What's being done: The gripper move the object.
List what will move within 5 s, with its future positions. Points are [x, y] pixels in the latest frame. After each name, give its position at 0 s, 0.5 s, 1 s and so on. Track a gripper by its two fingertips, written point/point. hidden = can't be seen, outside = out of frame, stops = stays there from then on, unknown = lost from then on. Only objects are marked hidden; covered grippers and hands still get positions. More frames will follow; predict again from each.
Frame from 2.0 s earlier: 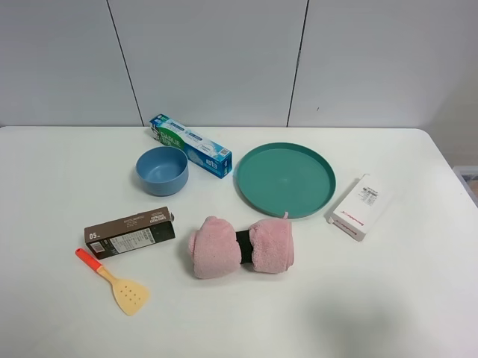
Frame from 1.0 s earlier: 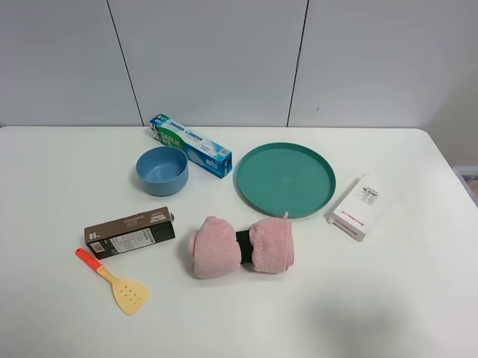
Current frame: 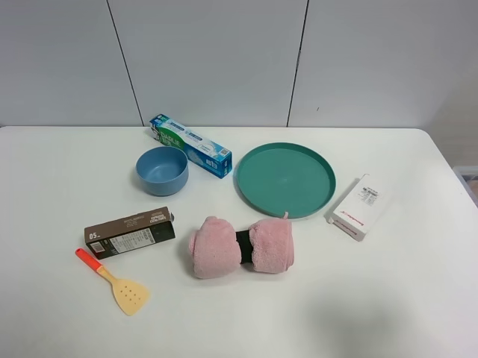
brown coffee capsule box: [130, 233] [130, 233] [130, 233] [130, 233] [130, 233] [130, 233] [130, 233] [129, 232] [126, 209] [146, 164] [194, 136]
black robot gripper: outside outside outside [41, 234]/[10, 181] [86, 211]/[64, 164] [136, 227]/[119, 204] [146, 241]/[136, 217] [139, 248]/[131, 225] [132, 228]/[126, 207] [160, 181]/[153, 162] [211, 148]/[206, 131]

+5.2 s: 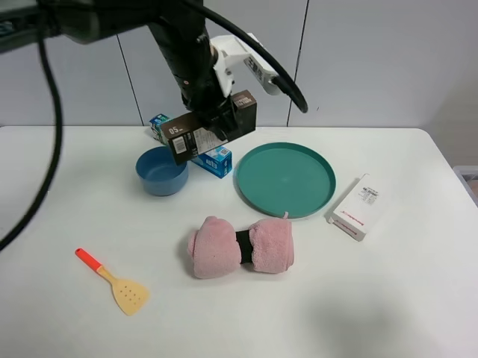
brown coffee capsule box: [209, 127] [240, 145] [257, 157] [266, 165] [273, 173] [280, 183] stops
black robot gripper: [227, 138]/[223, 122] [248, 165]/[247, 147] [254, 183]/[256, 164] [256, 193]/[259, 173] [265, 199]/[268, 179] [274, 206]/[277, 184] [286, 191]/[293, 175] [228, 91]/[238, 68] [111, 22]/[116, 6] outside outside

